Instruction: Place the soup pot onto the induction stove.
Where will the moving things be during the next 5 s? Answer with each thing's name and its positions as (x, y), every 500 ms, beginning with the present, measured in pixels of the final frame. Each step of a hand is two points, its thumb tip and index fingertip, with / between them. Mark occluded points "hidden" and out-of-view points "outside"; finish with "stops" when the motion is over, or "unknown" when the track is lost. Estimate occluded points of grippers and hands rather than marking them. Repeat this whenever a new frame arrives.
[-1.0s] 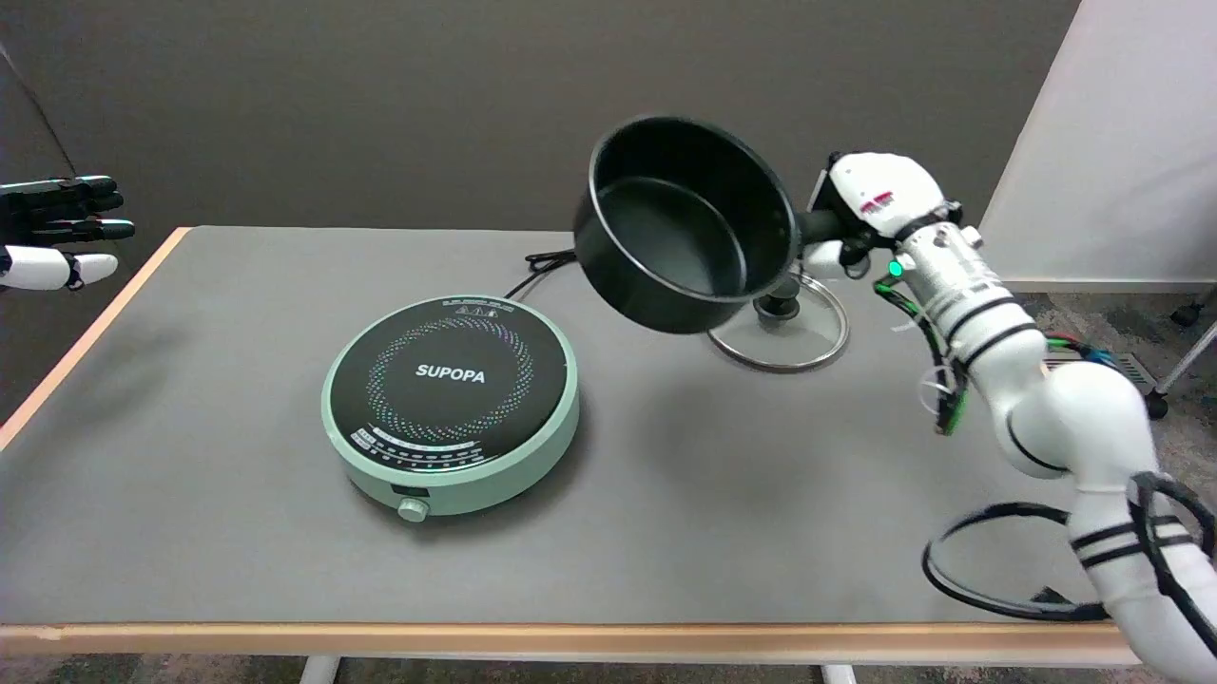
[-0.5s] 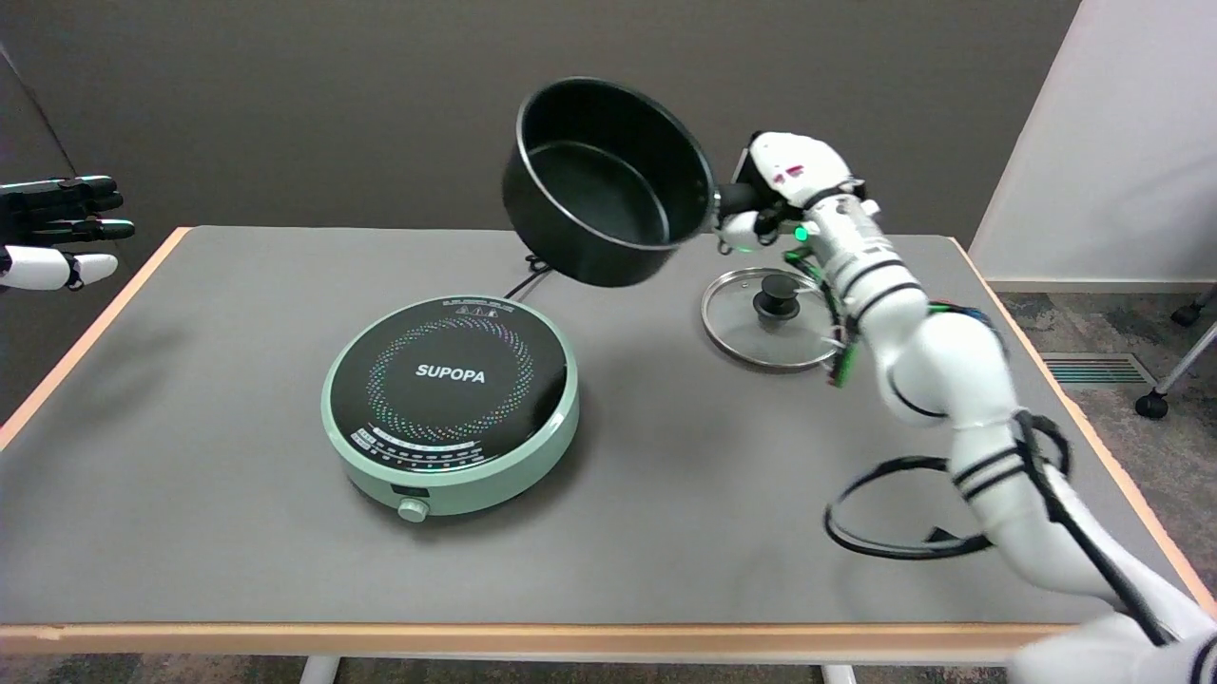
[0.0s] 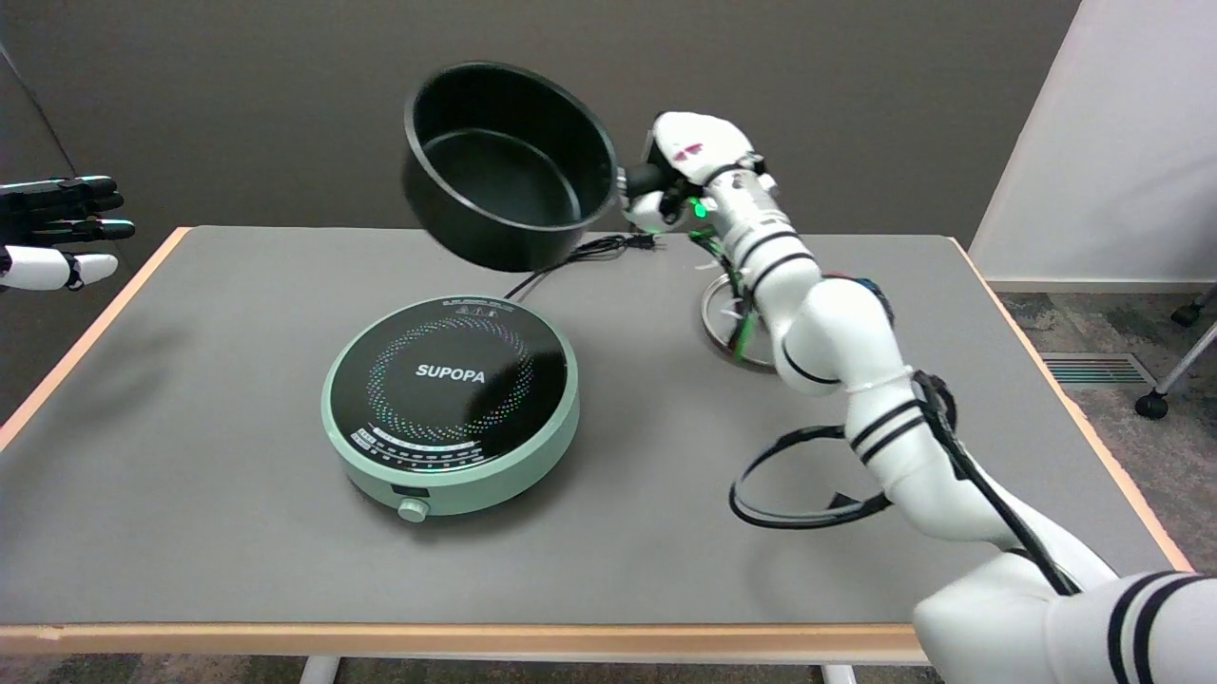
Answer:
black soup pot: (515, 167) (418, 190) (405, 242) (391, 295) (378, 336) (377, 330) (409, 315) (426, 283) (434, 287) (434, 306) (434, 325)
right robot hand: (633, 207)/(645, 177) (557, 201)/(561, 167) (540, 235)/(539, 202) (523, 269)/(516, 238) (508, 295)/(497, 265) (507, 289)/(497, 261) (530, 283)/(527, 255) (555, 262)/(551, 234) (567, 264)/(565, 234) (567, 282)/(564, 252) (567, 299)/(563, 270)

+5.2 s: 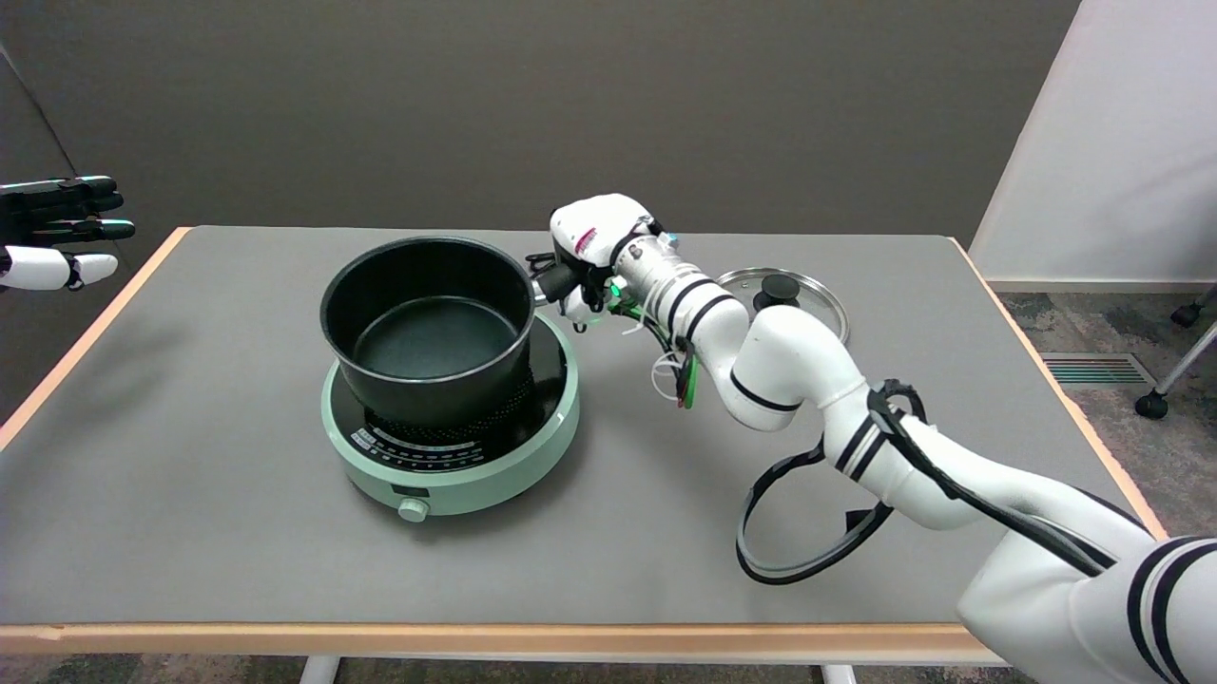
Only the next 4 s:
right robot hand: (567, 306)/(563, 277) (567, 309)/(562, 279) (568, 312)/(562, 281) (569, 315)/(561, 283) (571, 321)/(562, 284) (595, 339)/(563, 249) (653, 348)/(589, 177) (720, 322)/(663, 124) (761, 306)/(707, 93)

